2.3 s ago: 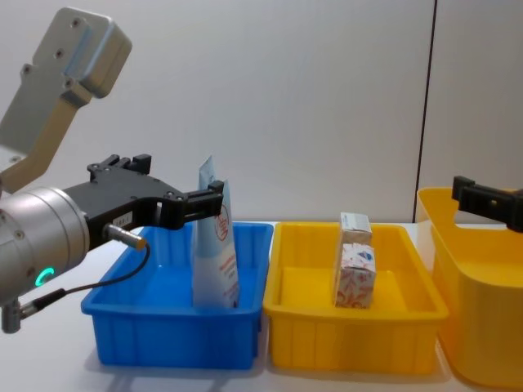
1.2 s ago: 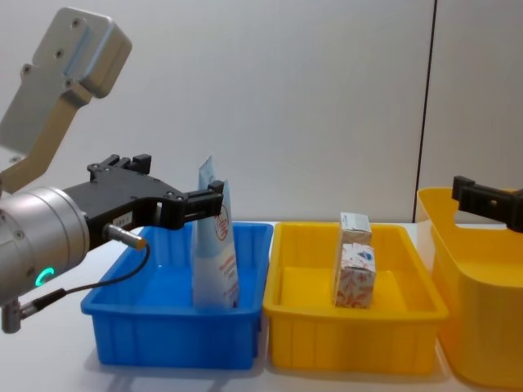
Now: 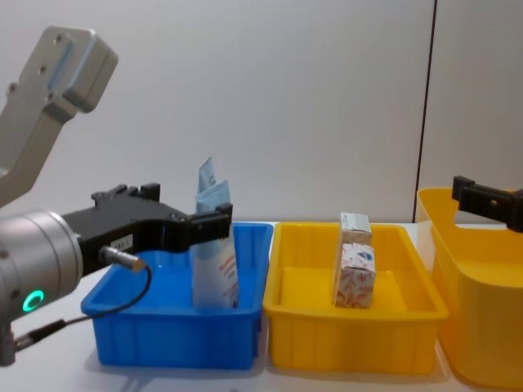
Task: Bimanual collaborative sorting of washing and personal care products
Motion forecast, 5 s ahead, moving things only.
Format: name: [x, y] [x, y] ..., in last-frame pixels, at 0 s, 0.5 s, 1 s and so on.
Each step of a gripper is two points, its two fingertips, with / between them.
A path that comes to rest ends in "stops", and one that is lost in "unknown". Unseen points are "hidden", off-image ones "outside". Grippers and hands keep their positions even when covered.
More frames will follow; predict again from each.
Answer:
light blue and white facial cleanser tube: [216, 256] [216, 256] [216, 256] [216, 256] [220, 256] [224, 257] [224, 257] [220, 255] [216, 244] [215, 231] [222, 188]
left gripper: [153, 194]/[227, 218] [168, 228]/[239, 247] [174, 244]/[240, 256] [185, 245]/[246, 253] [195, 245]/[252, 250] [208, 245]/[251, 248] [217, 234]/[244, 236] [213, 192]/[228, 193] [211, 164]/[223, 165] [209, 149]/[221, 149] [213, 103]/[226, 104]

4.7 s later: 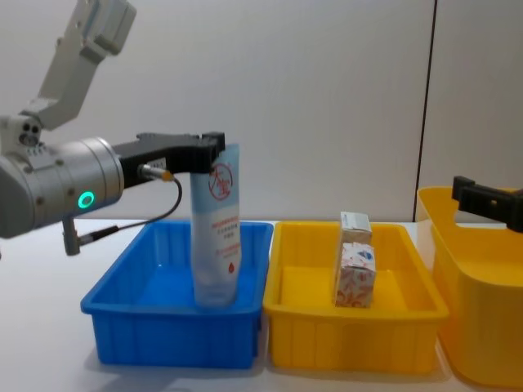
light blue and white facial cleanser tube: [216, 226] [226, 162] [269, 114] [299, 102] [312, 106] [316, 109] [317, 109] [318, 109] [318, 109] [316, 110] [309, 112]
left gripper: [208, 143]/[220, 144] [217, 76]/[230, 78] [257, 20]/[270, 21] [291, 1]/[303, 1] [309, 1]/[321, 1] [314, 2]/[326, 2] stops
right gripper: [458, 189]/[521, 171] [458, 189]/[521, 171] [458, 189]/[521, 171] [458, 188]/[521, 171] [452, 184]/[519, 169] [423, 162]/[493, 156] [374, 142]/[441, 137] [325, 143]/[392, 135] [287, 150]/[353, 137] [267, 149]/[327, 137] [269, 142]/[307, 135]

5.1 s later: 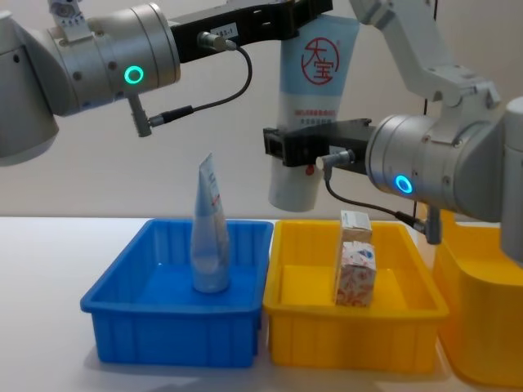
light blue and white facial cleanser tube: [307, 113] [309, 115] [340, 114] hidden hidden hidden hidden [520, 163] hidden hidden hidden
left gripper: [316, 2]/[328, 2] [306, 2]/[338, 1] [293, 1]/[353, 0] [290, 1]/[355, 0] stops
right gripper: [269, 140]/[303, 135] [279, 141]/[307, 136] [311, 140]/[339, 135] outside outside outside outside [516, 200]/[521, 193] [511, 203]/[521, 194] [504, 205]/[521, 195] [503, 192]/[521, 182]

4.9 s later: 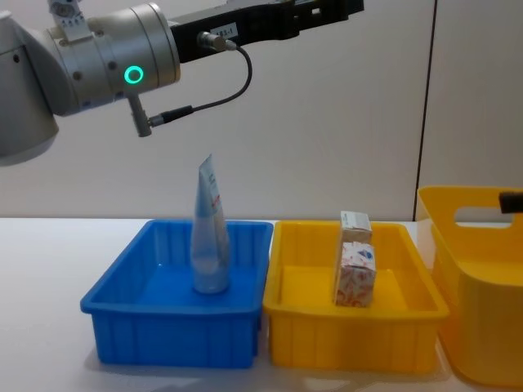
left gripper: [286, 1]/[359, 0] [286, 1]/[359, 0] [266, 41]/[334, 48] [246, 82]/[309, 96] [210, 122]/[276, 142] [170, 150]/[241, 177] [147, 163]/[221, 193] stops
right gripper: [503, 203]/[521, 192] [501, 150]/[521, 141] [496, 125]/[521, 115] [491, 99]/[521, 89] [469, 151]/[521, 136] [458, 188]/[521, 171] [442, 191]/[508, 174] [402, 197]/[471, 181] [361, 203]/[434, 187] [332, 247]/[406, 229] [317, 269]/[393, 252]

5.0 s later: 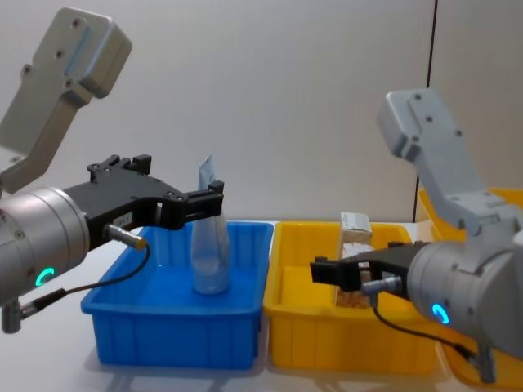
white tissue pack with red floral print: [355, 286] [355, 286] [351, 286] [342, 287] [344, 268] [350, 194] [415, 89] [493, 63] [512, 112] [509, 175] [504, 235]
right gripper: [317, 269]/[393, 252] [313, 277]/[389, 261] [311, 279]/[376, 267] [320, 279]/[363, 272] [324, 258]/[366, 251] [335, 176]/[373, 172] [403, 66]/[442, 65] [491, 31]/[518, 30] [512, 81]/[521, 79] [504, 150]/[521, 147] [498, 188]/[521, 181]

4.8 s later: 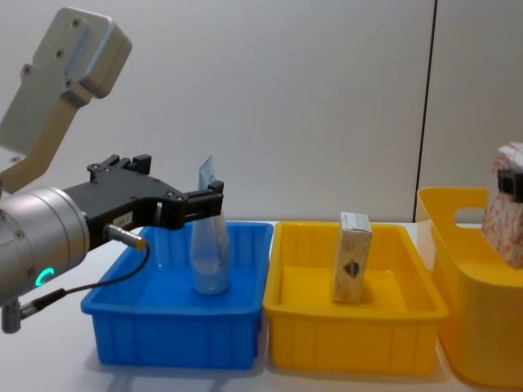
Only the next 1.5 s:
white tissue pack with red floral print: [510, 205] [494, 279] [488, 287] [484, 292]
right gripper: [503, 181]/[521, 176] [491, 198]/[521, 188] [482, 171]/[521, 161] [475, 150]/[521, 139]

